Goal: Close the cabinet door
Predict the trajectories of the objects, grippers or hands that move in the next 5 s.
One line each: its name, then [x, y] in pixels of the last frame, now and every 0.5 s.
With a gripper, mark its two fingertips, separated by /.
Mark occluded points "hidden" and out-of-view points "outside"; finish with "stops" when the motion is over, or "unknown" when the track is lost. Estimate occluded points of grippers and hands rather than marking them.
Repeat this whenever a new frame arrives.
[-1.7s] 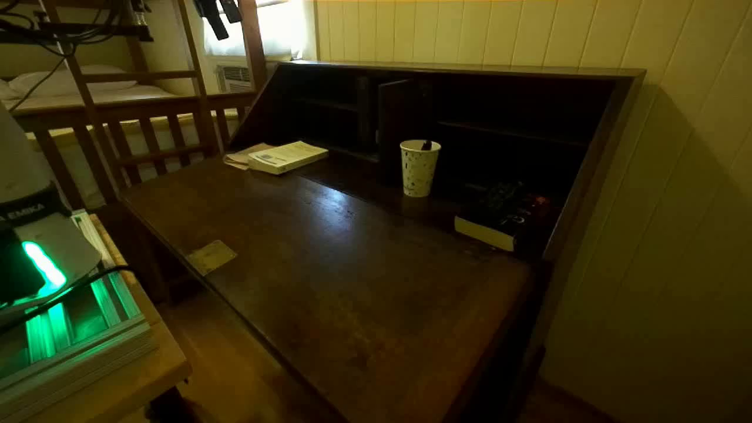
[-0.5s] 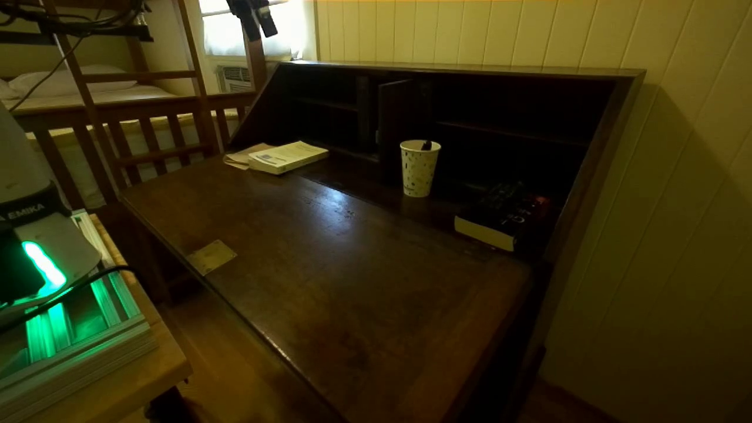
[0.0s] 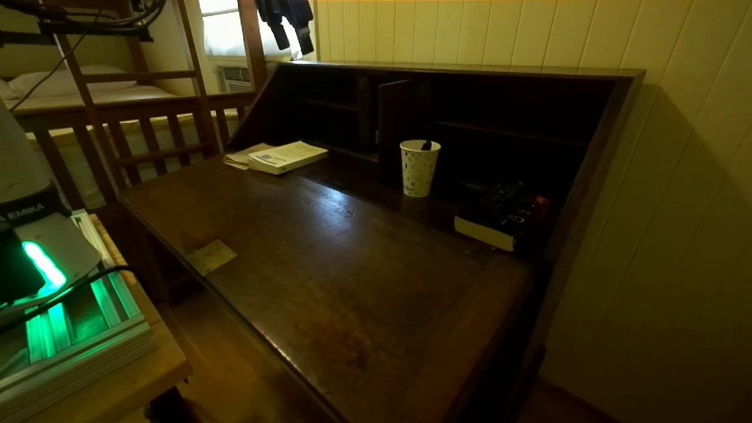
gripper: [309, 52]/[288, 49] [329, 63]/[307, 57] [330, 63]/[308, 57] [346, 63]/[325, 57] [371, 75]/[347, 67] [386, 84]/[362, 74] [383, 91]/[360, 78] [383, 97]/[360, 83] [391, 93]/[366, 79] [391, 94]/[368, 79] [363, 96]/[342, 76]

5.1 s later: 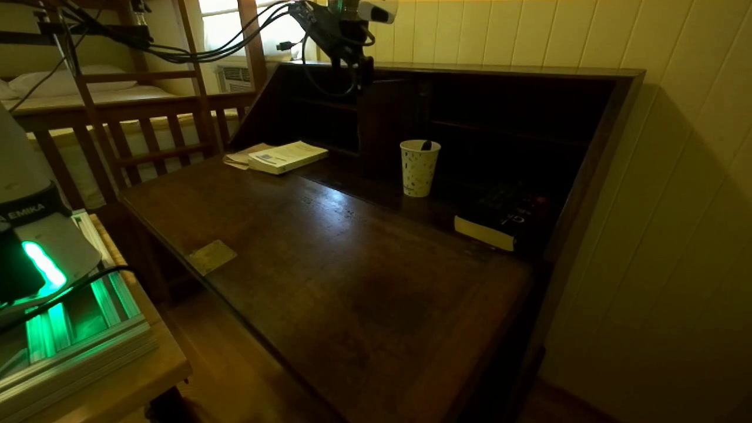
gripper: [357, 95]/[337, 74] [352, 85]/[333, 59] [360, 81]/[338, 59] [366, 85]/[346, 64] [368, 87]/[350, 65] [364, 86]/[347, 64] [366, 93]/[350, 72] [365, 94]/[350, 74] [365, 98]/[349, 79] stops

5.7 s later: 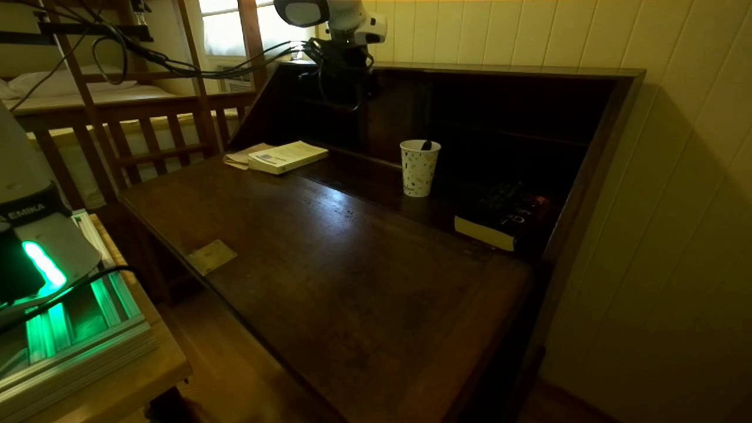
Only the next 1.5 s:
gripper: [370, 99]/[351, 84] [367, 97]/[348, 82] [362, 94]/[342, 81] [356, 84]/[334, 73]

